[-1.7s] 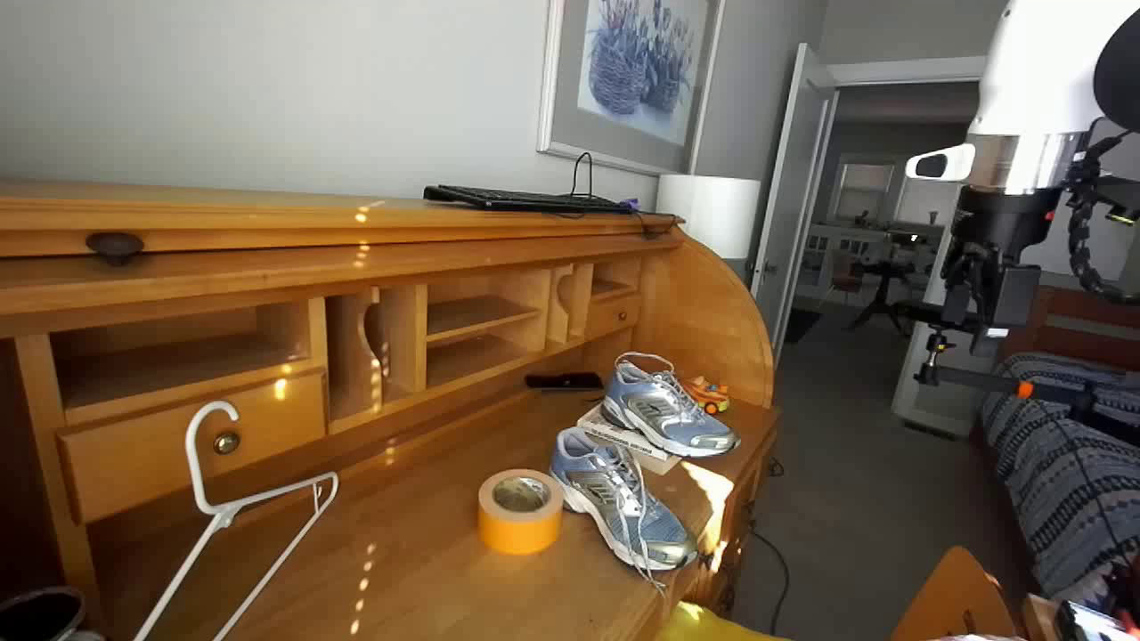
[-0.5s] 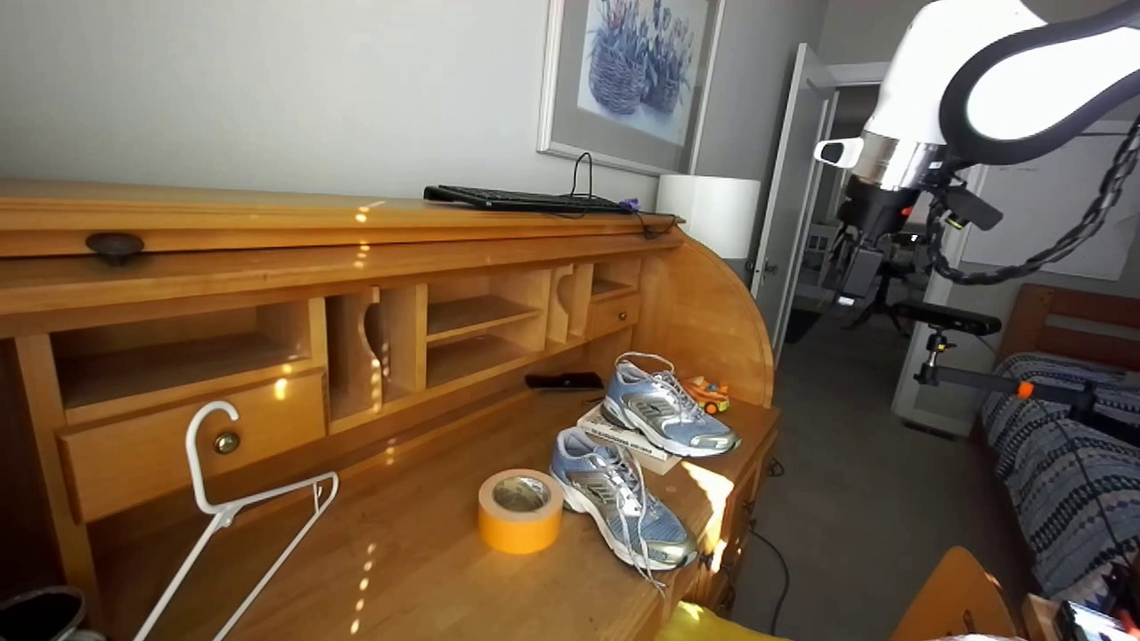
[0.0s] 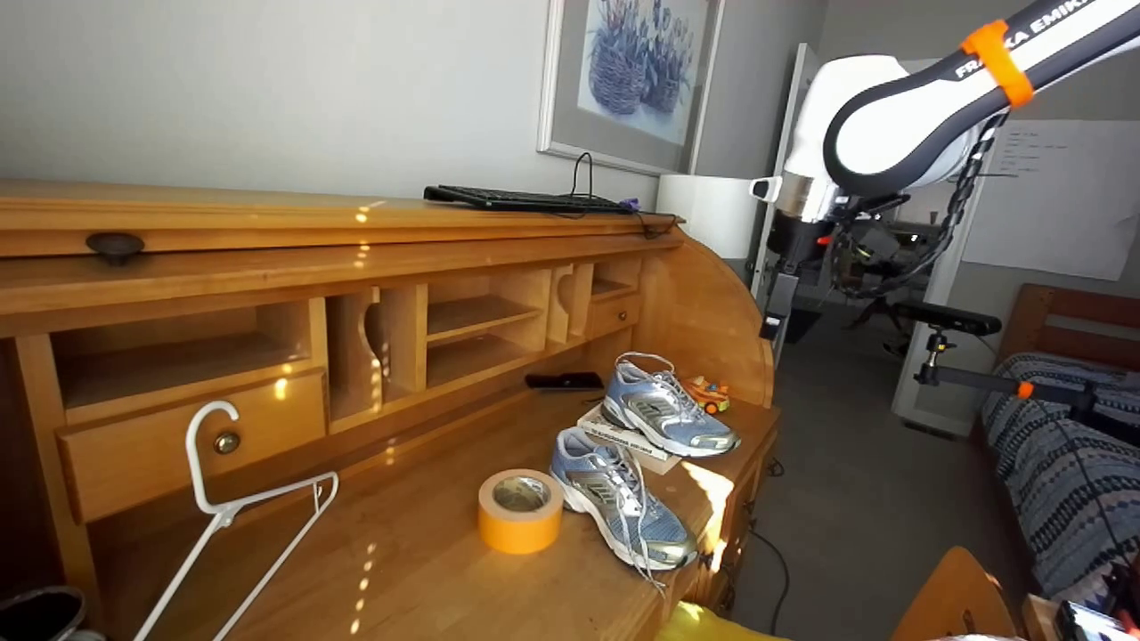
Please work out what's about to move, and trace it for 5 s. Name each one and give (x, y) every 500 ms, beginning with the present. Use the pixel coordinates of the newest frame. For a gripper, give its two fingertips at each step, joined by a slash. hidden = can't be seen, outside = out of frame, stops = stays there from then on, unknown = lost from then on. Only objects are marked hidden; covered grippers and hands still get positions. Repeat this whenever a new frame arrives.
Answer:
gripper: (771, 315)/(768, 338) (743, 335)/(733, 358) (744, 334)/(734, 356) (718, 345)/(700, 366) (690, 370)/(668, 389) (673, 389)/(660, 401) (669, 382)/(654, 396) (663, 383)/(655, 390) stops

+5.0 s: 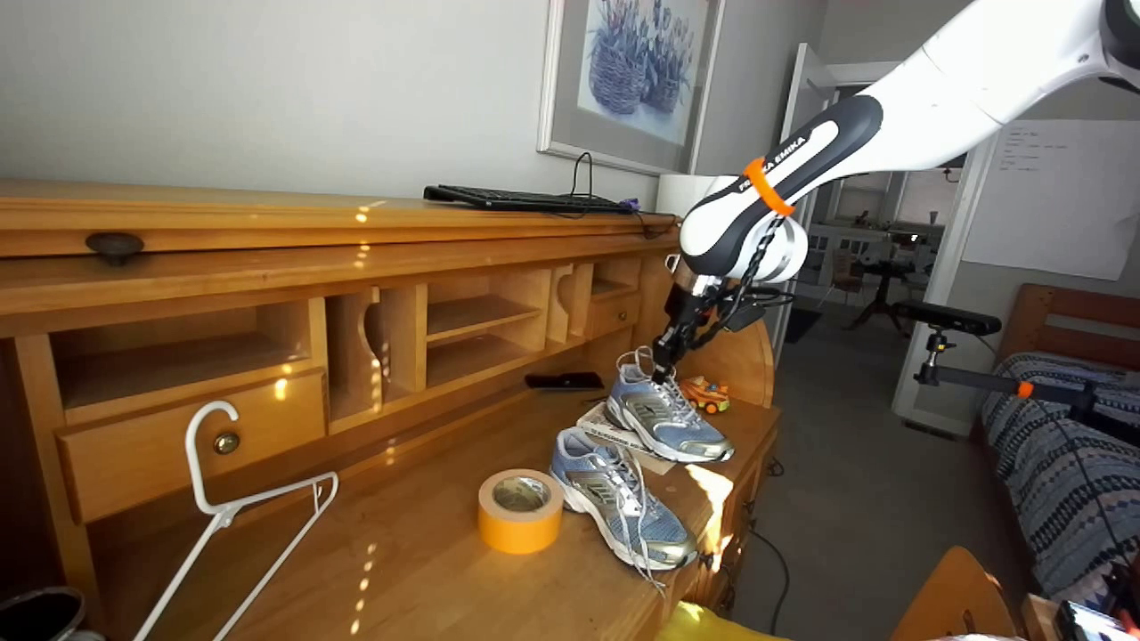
gripper: (660, 382)/(659, 383) (667, 368)/(659, 373) (674, 358)/(664, 364) (679, 354)/(666, 361) (659, 362)/(653, 365) (647, 355)/(640, 358) (648, 362)/(631, 369) (642, 368)/(638, 369) (638, 355)/(638, 356) (639, 348)/(638, 349) (647, 340)/(646, 341)

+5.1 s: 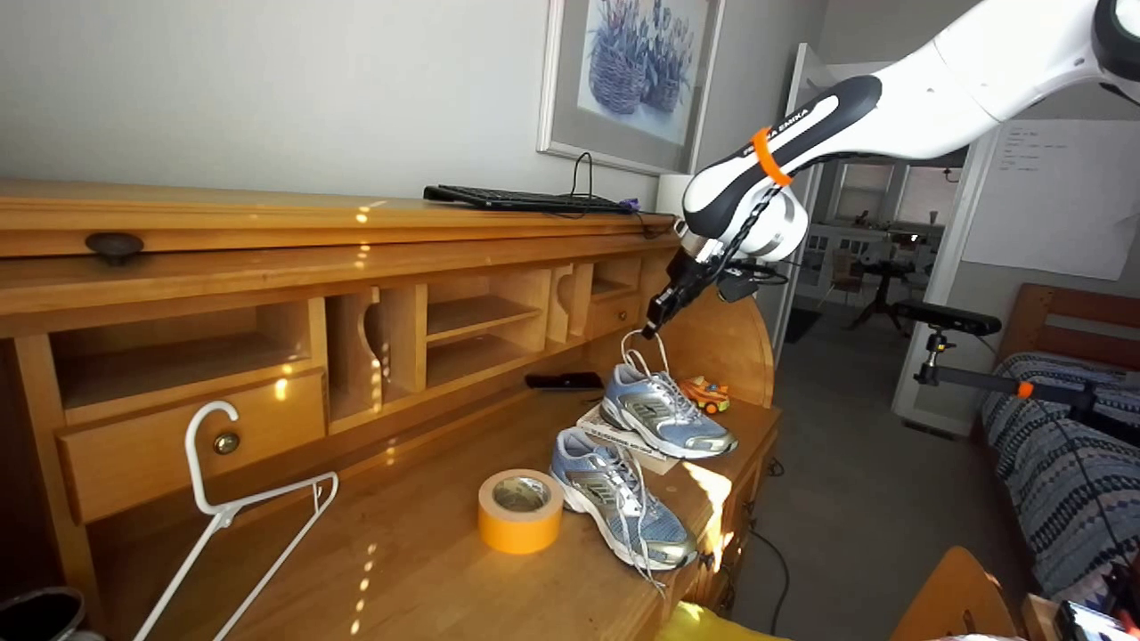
gripper: (648, 338)/(647, 339) (648, 336)/(648, 337) (646, 344)/(646, 344) (645, 339)/(644, 339) (643, 332)/(642, 332) (650, 332)/(636, 333) (662, 333)/(643, 336) (657, 347)/(644, 353) (660, 365)/(651, 370) (671, 366)/(660, 372) (664, 373)/(660, 375)

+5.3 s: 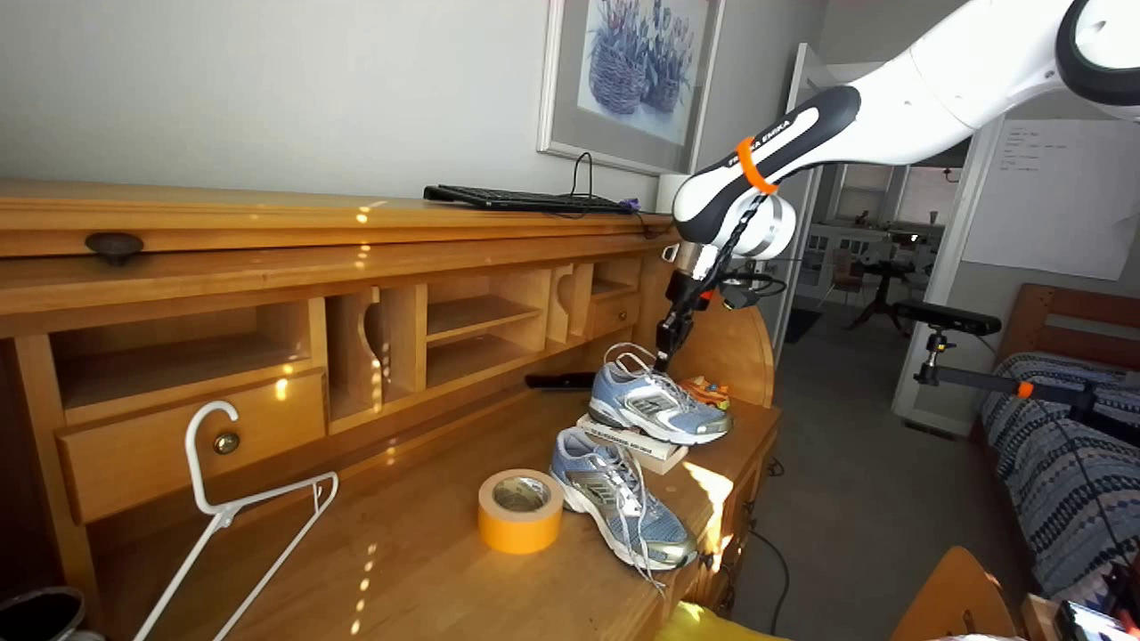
gripper: (662, 372)/(661, 372) (657, 359)/(657, 360) (656, 347)/(655, 347) (666, 347)/(666, 347) (692, 339)/(691, 340) (687, 338)/(686, 338) (668, 341)/(667, 342) (652, 352)/(651, 353) (651, 366)/(650, 366) (641, 359)/(634, 364) (648, 346)/(631, 359)

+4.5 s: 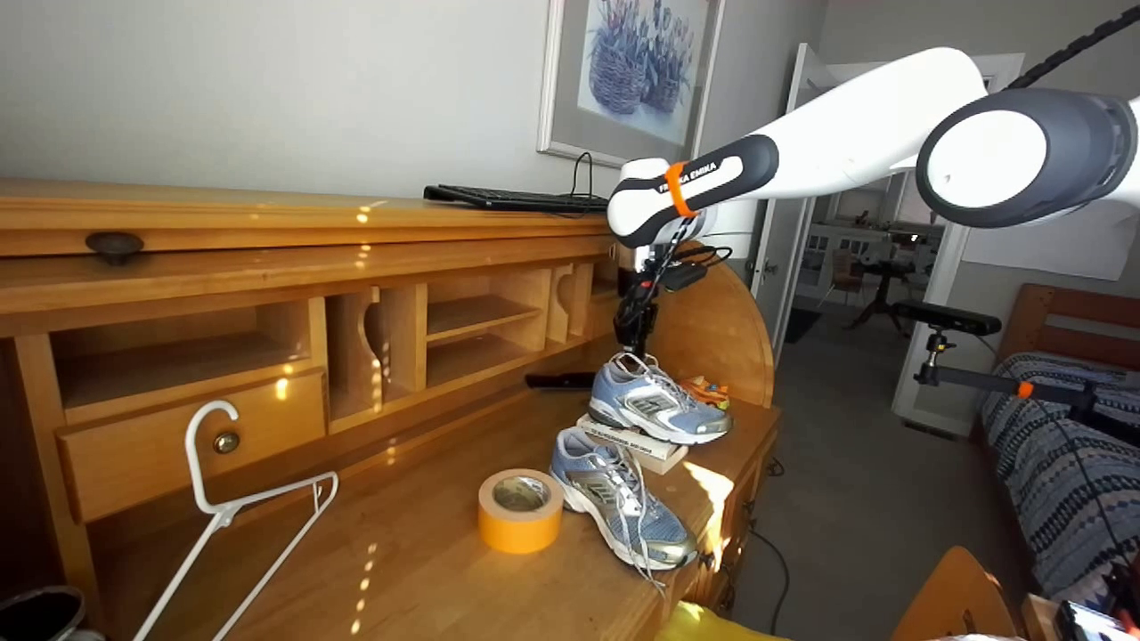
gripper: (641, 358)/(633, 363) (649, 345)/(631, 358) (675, 352)/(656, 366) (678, 366)/(661, 385) (679, 384)/(665, 403) (683, 385)/(670, 402) (688, 389)/(676, 404) (690, 390)/(678, 404) (685, 399)/(684, 401) (686, 395)/(682, 401) (691, 385)/(678, 402)

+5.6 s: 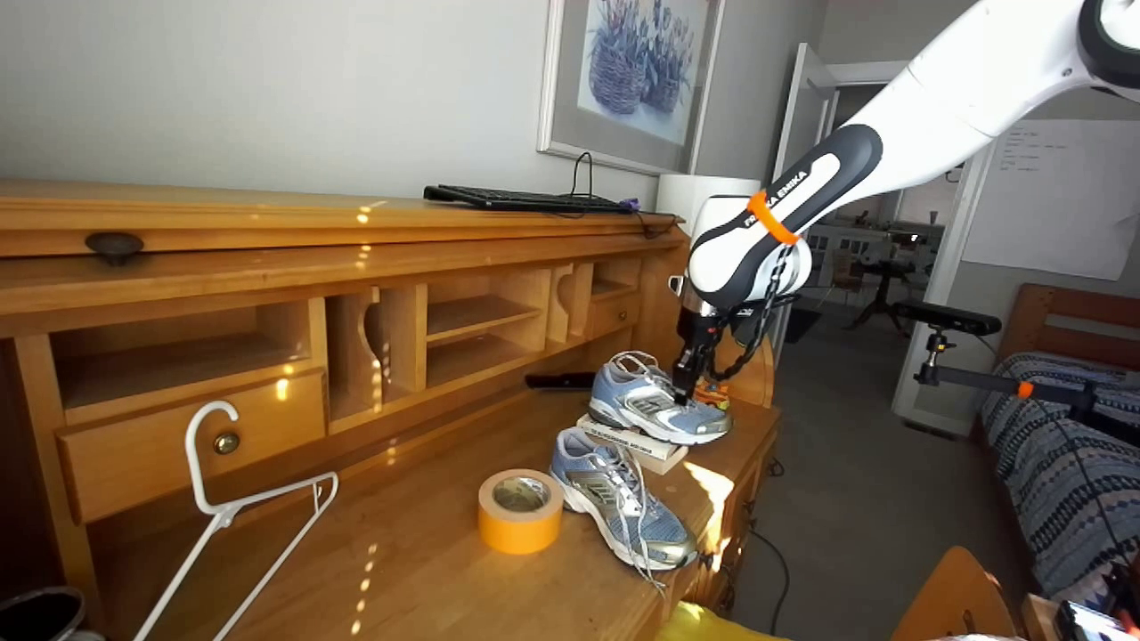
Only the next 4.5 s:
gripper: (687, 398)/(681, 405) (685, 402)/(685, 403) (680, 387)/(680, 387) (681, 350)/(680, 350) (674, 340)/(674, 340) (652, 341)/(652, 341) (629, 355)/(629, 355) (625, 372)/(624, 373) (629, 375)/(625, 379) (624, 347)/(608, 361)

